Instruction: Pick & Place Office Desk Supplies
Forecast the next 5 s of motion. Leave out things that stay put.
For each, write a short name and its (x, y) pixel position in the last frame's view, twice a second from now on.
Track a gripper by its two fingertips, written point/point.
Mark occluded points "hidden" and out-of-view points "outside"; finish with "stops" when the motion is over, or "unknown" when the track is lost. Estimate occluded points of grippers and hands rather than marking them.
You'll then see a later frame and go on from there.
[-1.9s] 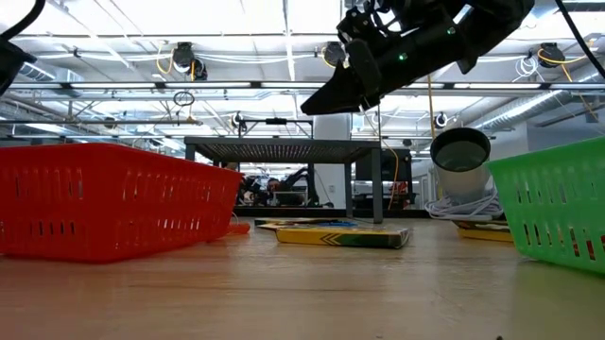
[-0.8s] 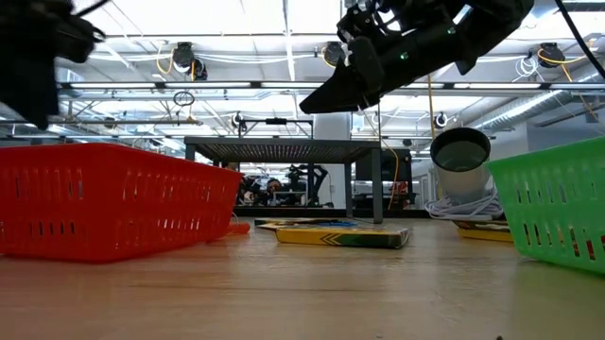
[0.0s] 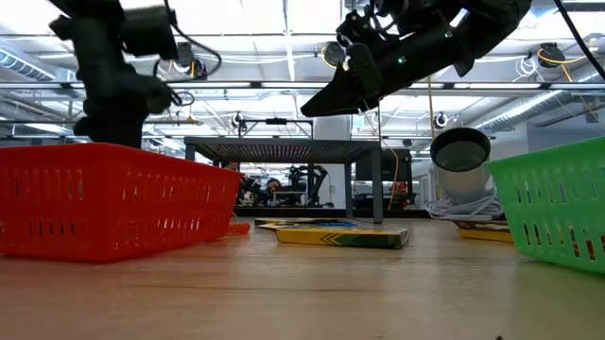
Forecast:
robot's left gripper: (127, 172)/(137, 166) (123, 204)/(132, 202) (106, 204)/(116, 204) (111, 204)/(122, 204) (118, 201)/(131, 203) (116, 224)/(131, 224) (100, 229)/(115, 231) (119, 226)/(121, 226) (156, 150)/(156, 150) outside outside

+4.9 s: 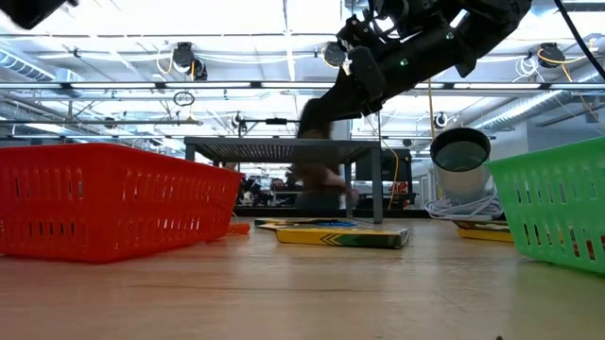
orange marker: (228, 230) (228, 230) (228, 230) (228, 230) (228, 230) (228, 230) (228, 230) (227, 229) (221, 228) (226, 213) (232, 152)
robot's left gripper: outside outside outside (93, 85)/(104, 57) (181, 129)/(194, 116) (209, 190)/(223, 183) (224, 201)/(240, 193) (217, 229)/(236, 224) (202, 236)/(222, 235) (207, 236)/(209, 236) (270, 134)/(271, 133)
robot's right gripper: (306, 117)/(309, 120) (306, 117)/(309, 120) (306, 117)/(309, 119) (323, 95)/(325, 100) (338, 86)/(339, 92) stops

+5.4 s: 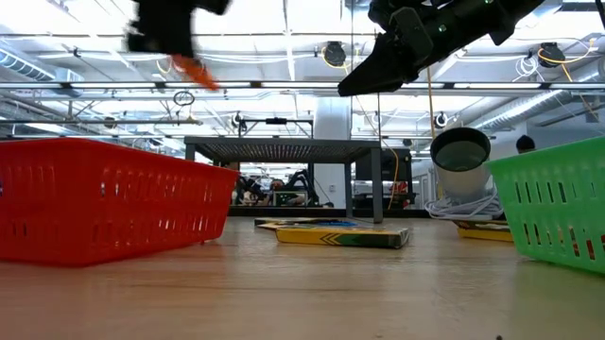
robot's left gripper: (189, 70)/(190, 69) outside outside outside outside (12, 121)/(22, 113) (67, 127)/(74, 118) (93, 148)/(107, 143) (94, 169)/(115, 163) (88, 175)/(110, 170) (62, 201)/(86, 198)
robot's right gripper: (339, 87)/(339, 92) (340, 90)/(340, 94) (338, 88)/(339, 93) (338, 88)/(339, 93) (338, 88)/(339, 93) (339, 88)/(339, 94) (338, 88)/(340, 94) (338, 90)/(339, 95) (339, 92)/(340, 96) (344, 104)/(345, 107) (344, 104)/(345, 107)

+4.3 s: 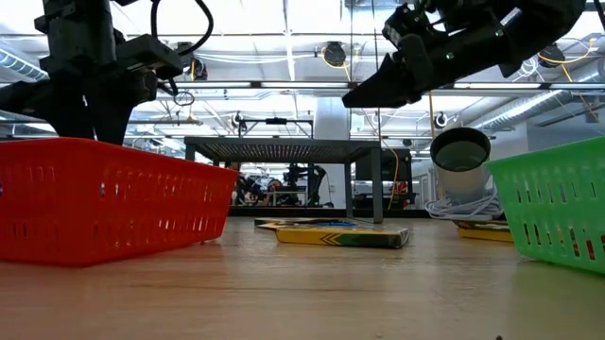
robot's left gripper: (90, 171)/(112, 165) (72, 192)/(96, 189) (56, 214)/(81, 214) (77, 223)/(102, 221) (73, 223)/(97, 222) (93, 221)/(99, 221) (106, 220)/(107, 220) (125, 205)/(126, 205) (132, 139)/(133, 139) outside outside
robot's right gripper: (343, 100)/(344, 103) (344, 104)/(345, 107) (344, 104)/(346, 108) (344, 105)/(346, 109) (344, 105)/(346, 109) (345, 105)/(346, 109) (345, 107)/(347, 111) (345, 108)/(347, 111) (346, 110)/(347, 113) stops

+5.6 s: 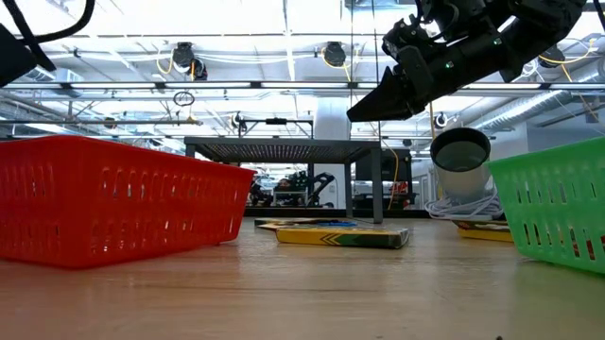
robot's left gripper: outside outside outside outside outside outside outside outside outside (58, 96)/(55, 69) (159, 101)/(163, 86)
robot's right gripper: (347, 113)/(349, 117) (347, 113)/(349, 117) (347, 113)/(349, 117) (347, 113)/(349, 117) (347, 113)/(349, 117) (348, 113)/(349, 117) (341, 94)/(343, 101) outside/(326, 1) outside outside outside

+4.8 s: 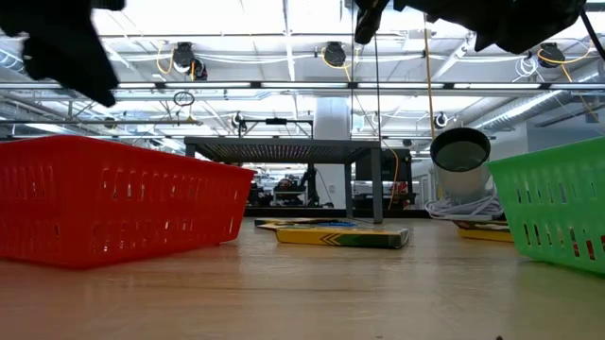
robot's left gripper: (117, 106)/(120, 89) (206, 89)/(215, 76) (225, 94)/(235, 82) (244, 81)/(254, 65) (248, 76)/(258, 59) stops
robot's right gripper: outside (318, 10)/(315, 26) (330, 80)/(324, 84) (371, 131)/(357, 133) (357, 172)/(343, 177) (362, 206)/(344, 208) (357, 211)/(344, 213) (352, 209)/(339, 211) (355, 206)/(341, 209) (363, 244)/(348, 245) (355, 247)/(353, 247)

